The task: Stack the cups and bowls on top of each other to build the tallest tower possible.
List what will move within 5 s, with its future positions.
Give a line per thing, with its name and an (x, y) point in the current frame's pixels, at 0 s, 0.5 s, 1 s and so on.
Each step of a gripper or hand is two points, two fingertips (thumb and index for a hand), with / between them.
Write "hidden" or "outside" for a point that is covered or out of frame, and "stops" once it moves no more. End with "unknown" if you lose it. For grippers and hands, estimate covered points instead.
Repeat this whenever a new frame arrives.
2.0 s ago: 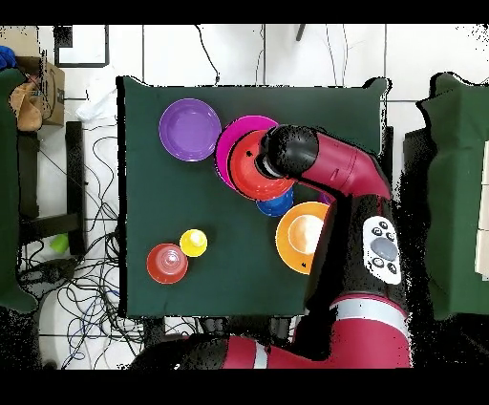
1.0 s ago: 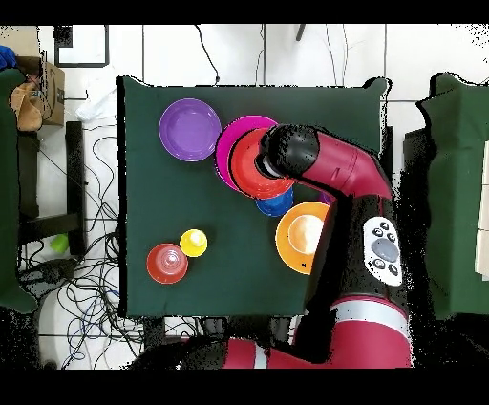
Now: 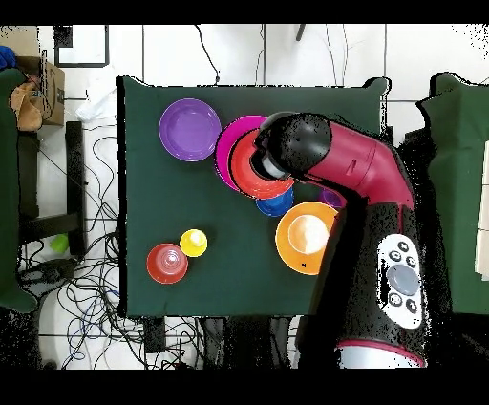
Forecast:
gripper: (275, 147)/(289, 159) (275, 147)/(290, 160) (271, 143)/(287, 157) (275, 144)/(291, 158) (249, 149)/(266, 161) (224, 154)/(241, 164) (227, 170)/(244, 181) (225, 202)/(240, 212) (206, 225)/(220, 235) (200, 232)/(214, 242) (203, 231)/(216, 240)

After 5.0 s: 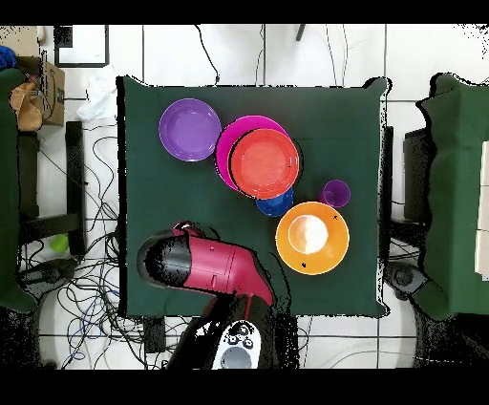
yellow cup: hidden hidden hidden hidden hidden hidden (193, 243) (194, 243) (196, 242) (198, 239) (201, 232)
white plastic bag: (99, 95) (96, 89) (67, 35) hidden (29, 76) stops
human hand: outside (81, 81)/(97, 84) (50, 36)/(60, 33) outside outside outside outside outside outside outside outside
gripper: (202, 231)/(215, 240) (204, 233)/(216, 243) (204, 236)/(216, 246) (205, 232)/(217, 241) (206, 232)/(218, 241) (204, 230)/(216, 240) (197, 235)/(208, 245) (200, 236)/(211, 245) (202, 233)/(213, 242) (210, 236)/(211, 237) (214, 236)/(214, 236)

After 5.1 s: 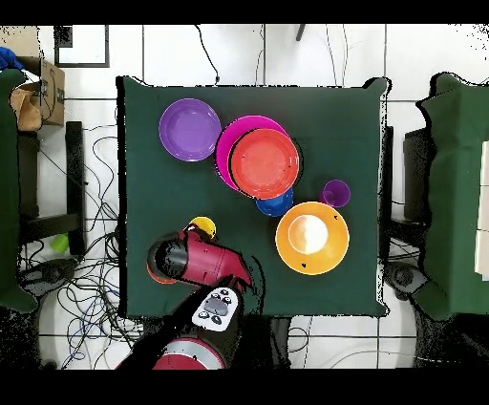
yellow cup: (202, 230) (206, 225) (221, 206) (225, 200) (199, 202) (196, 197) (230, 185) (260, 163) (258, 148) (262, 137) (283, 133)
gripper: (214, 236)/(214, 236) (218, 230)/(218, 230) (235, 212)/(235, 212) (243, 208)/(243, 208) (217, 211)/(217, 211) (210, 209)/(210, 209) (256, 195)/(256, 195) (283, 172)/(283, 172) (275, 155)/(275, 155) (279, 144)/(279, 144) (307, 142)/(307, 142)

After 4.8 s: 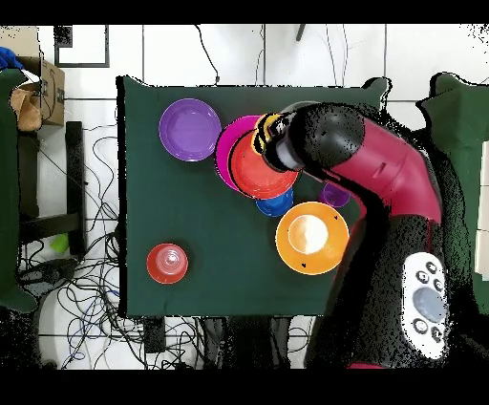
yellow cup: (273, 133) (298, 133) (288, 135) (283, 134) (283, 130) (281, 126) (269, 135) (263, 145) (263, 151) (270, 153) (273, 153)
gripper: (292, 142)/(292, 142) (319, 142)/(319, 142) (308, 143)/(308, 143) (300, 142)/(300, 142) (303, 137)/(303, 137) (300, 133)/(300, 133) (286, 142)/(286, 142) (278, 154)/(278, 154) (277, 158)/(277, 158) (284, 160)/(284, 160) (290, 161)/(290, 161)

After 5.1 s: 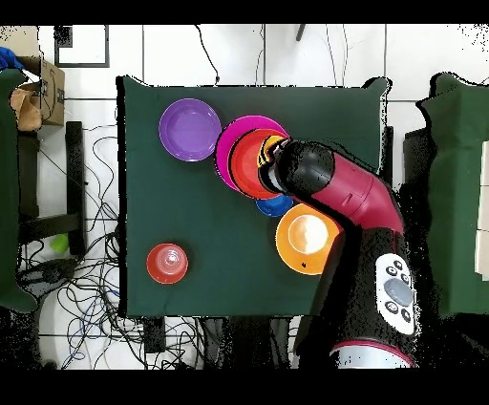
yellow cup: (274, 153) (274, 153) (274, 154) (274, 156) (264, 158) (264, 155) (285, 144) (285, 144) (276, 142) (274, 144) (287, 144)
gripper: (290, 161)/(290, 161) (290, 161)/(290, 161) (290, 162)/(290, 162) (290, 164)/(290, 164) (277, 168)/(277, 168) (277, 161)/(277, 161) (302, 152)/(302, 152) (301, 151)/(301, 151) (291, 150)/(291, 150) (287, 153)/(287, 153) (303, 152)/(303, 152)

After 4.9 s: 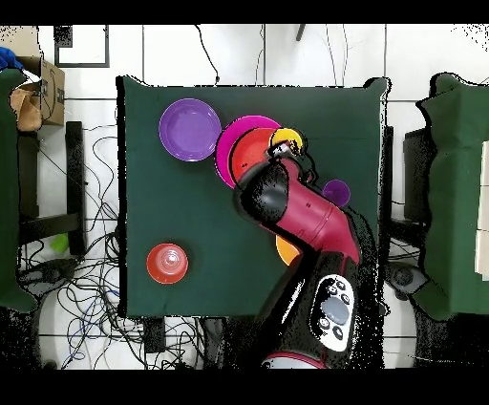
yellow cup: (287, 144) (289, 144) (276, 155) (267, 163) (268, 164) (271, 163) (273, 162) (275, 161) (275, 160) (274, 161) (278, 161)
gripper: (301, 152)/(301, 152) (302, 155)/(302, 155) (283, 173)/(283, 173) (279, 175)/(279, 175) (280, 176)/(280, 176) (283, 176)/(283, 176) stops

